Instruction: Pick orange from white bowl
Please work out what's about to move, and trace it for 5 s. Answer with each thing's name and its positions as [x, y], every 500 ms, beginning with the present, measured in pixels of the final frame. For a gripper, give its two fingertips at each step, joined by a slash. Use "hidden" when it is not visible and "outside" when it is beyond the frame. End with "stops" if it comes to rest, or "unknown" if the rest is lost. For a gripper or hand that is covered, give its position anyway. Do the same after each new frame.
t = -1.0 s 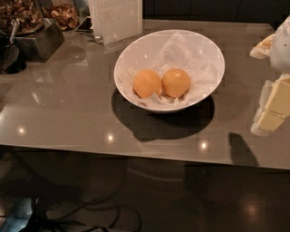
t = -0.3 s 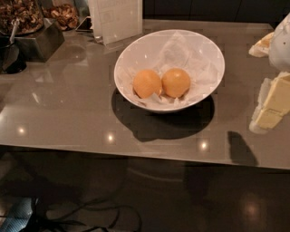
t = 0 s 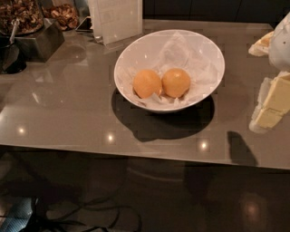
robot gripper: [256, 130]/[249, 52] [239, 118]/[233, 47] [223, 109]/[219, 47] [213, 103]/[208, 44] [206, 99]/[200, 43] [203, 96]/[196, 42] [201, 95]/[194, 42] [199, 92]/[193, 43] [195, 88]/[190, 43] [190, 87]/[186, 45] [186, 90]/[181, 50]

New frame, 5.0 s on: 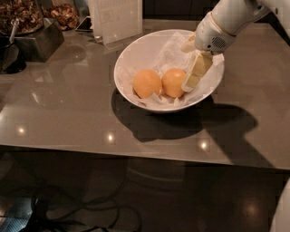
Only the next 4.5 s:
orange: [176, 83] [176, 83] [176, 83] [176, 83] [176, 83] [176, 83] [178, 81] [180, 78] [180, 74] [180, 70]
robot gripper: [186, 90]/[181, 50] [181, 95]/[180, 58] [176, 99]/[177, 63] [174, 100]/[176, 66] [172, 101]/[175, 69] [174, 97]/[177, 72] [176, 95]/[179, 71] [177, 93]/[182, 68] [177, 89]/[182, 64] [177, 86]/[182, 58]

